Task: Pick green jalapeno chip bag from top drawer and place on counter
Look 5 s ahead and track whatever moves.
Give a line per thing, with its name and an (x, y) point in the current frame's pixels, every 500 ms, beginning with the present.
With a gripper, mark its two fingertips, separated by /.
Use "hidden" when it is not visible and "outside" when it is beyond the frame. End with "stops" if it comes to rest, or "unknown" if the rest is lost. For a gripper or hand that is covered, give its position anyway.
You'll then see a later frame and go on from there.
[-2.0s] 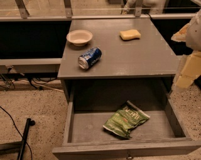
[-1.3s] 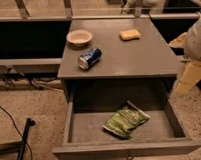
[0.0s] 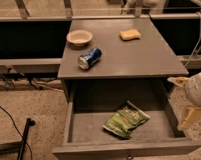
robot gripper: (168, 79)/(179, 129) (161, 89)/(174, 129) (153, 101)/(165, 121) (150, 105)/(161, 124) (146, 110)/(156, 127) (143, 114)/(151, 127) (140, 118)/(143, 123) (138, 117)/(139, 121) (133, 117)/(135, 121) (134, 116)/(137, 120) (133, 108)/(147, 128)

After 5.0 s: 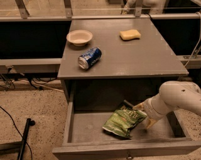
green jalapeno chip bag: (124, 120) (124, 120) (124, 120) (123, 120) (123, 120) (123, 120) (128, 121) (132, 113) (141, 101) (149, 91) (148, 87)
robot gripper: (133, 108)/(147, 128) (131, 108)/(148, 133) (133, 114)/(148, 135) (136, 118)/(141, 126) (137, 118)/(139, 122) (136, 114)/(137, 117) (135, 107)/(136, 111) (136, 97)/(138, 100) (145, 82)/(147, 86) (152, 69)/(154, 73) (152, 65)/(154, 69)

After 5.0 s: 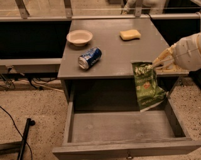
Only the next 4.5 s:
green jalapeno chip bag: (148, 87) (145, 77) (146, 67) (148, 63) (149, 60) (149, 58) (149, 58) (147, 59) (145, 62) (143, 65)
robot gripper: (152, 65)/(154, 69) (149, 55)/(151, 58) (150, 43)/(152, 46) (152, 43)/(153, 45) (153, 42)/(154, 44) (152, 40)/(154, 43) (152, 40)/(154, 42) (152, 37)/(156, 45) (158, 26)/(167, 51) (161, 19)/(174, 55)

